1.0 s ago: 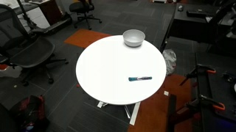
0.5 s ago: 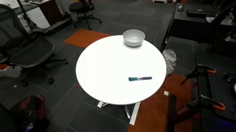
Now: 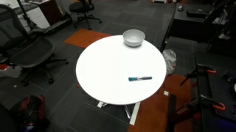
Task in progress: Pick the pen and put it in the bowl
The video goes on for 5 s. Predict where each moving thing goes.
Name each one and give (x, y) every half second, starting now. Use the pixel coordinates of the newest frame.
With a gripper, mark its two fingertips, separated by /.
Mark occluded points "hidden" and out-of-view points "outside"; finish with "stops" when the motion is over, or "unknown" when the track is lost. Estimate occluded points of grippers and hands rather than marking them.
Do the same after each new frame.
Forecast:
gripper: (205, 24)/(212, 42) (184, 24)/(188, 42) (167, 31)/(171, 48) (155, 45)/(159, 61) (149, 55)/(153, 71) (145, 60)/(148, 74) (142, 63)/(144, 76) (141, 66)/(143, 79) (139, 68)/(141, 81) (139, 70)/(141, 83) (138, 75)/(140, 82)

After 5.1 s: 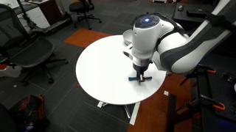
teal marker pen: (140, 78) (139, 76) (139, 58) (140, 38) (140, 21) (140, 20) (139, 19) (137, 23) (136, 26) (133, 30) (132, 36)
gripper: (138, 76)/(139, 81) (137, 76)/(138, 78) (135, 55)/(134, 58) (136, 34)/(135, 36) (139, 18)/(138, 20) (139, 17)/(137, 19) (139, 19)/(138, 21) (140, 24)/(138, 26) (136, 25)/(135, 26) (134, 27)/(132, 29) (134, 27)/(129, 30)

